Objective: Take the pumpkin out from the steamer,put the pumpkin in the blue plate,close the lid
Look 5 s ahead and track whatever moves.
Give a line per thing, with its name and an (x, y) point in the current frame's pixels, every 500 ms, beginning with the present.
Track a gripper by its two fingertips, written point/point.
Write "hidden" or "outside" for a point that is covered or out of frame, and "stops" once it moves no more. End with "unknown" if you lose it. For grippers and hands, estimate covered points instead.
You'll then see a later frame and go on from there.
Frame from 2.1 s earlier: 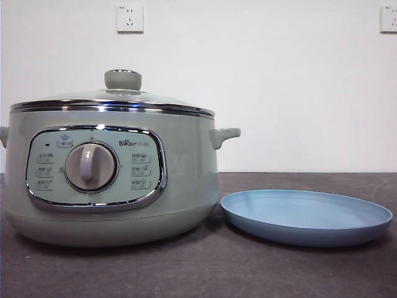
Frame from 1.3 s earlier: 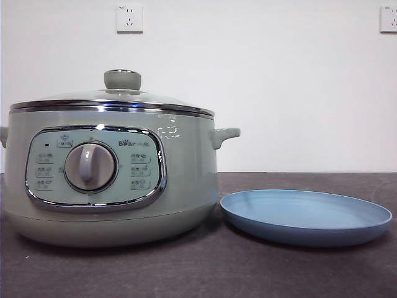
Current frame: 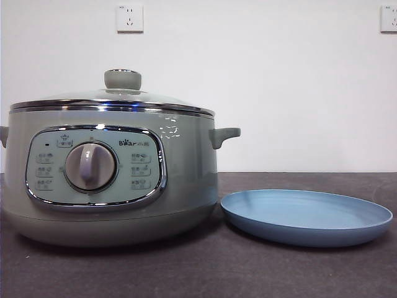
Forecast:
glass steamer lid with knob: (114, 99) (114, 99) (114, 99) (114, 99) (112, 93) (109, 79) (94, 23) (86, 0) hidden (17, 0) hidden
small orange pumpkin: hidden hidden hidden hidden hidden hidden hidden hidden hidden (139, 78) (217, 92)
left gripper: outside (86, 45)/(131, 10) (106, 83)/(151, 63) (107, 87)/(145, 78) (109, 77)/(137, 73) (104, 58)/(132, 55) (91, 16)/(119, 10) outside outside outside outside
right gripper: outside outside outside outside outside outside (307, 0)/(335, 20) (178, 27)/(225, 63) (96, 122)/(155, 139) (103, 117)/(159, 120) (183, 95)/(242, 90)

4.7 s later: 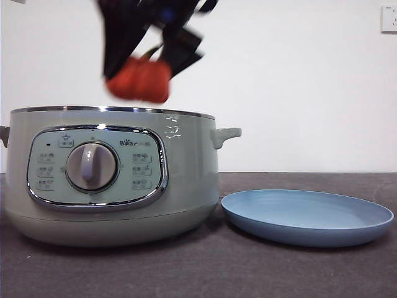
glass steamer lid with knob: (17, 0) hidden hidden hidden (44, 0) (53, 7) (86, 45) (114, 91) (115, 98) stops
small orange pumpkin: (139, 78) (266, 101) (357, 129) (316, 175) (308, 201) (312, 201) stops
left gripper: outside outside outside outside outside outside outside (114, 74)/(142, 71) (114, 83)/(142, 80) (96, 89)/(136, 87) outside
right gripper: (108, 78)/(163, 78) (231, 105)/(292, 98) (320, 135)/(386, 123) (282, 177)/(343, 171) (272, 190)/(330, 183) (275, 116)/(334, 122) (292, 25)/(351, 44) (295, 18)/(355, 38) (295, 19)/(355, 38) (296, 19)/(355, 39) (310, 9)/(361, 29)

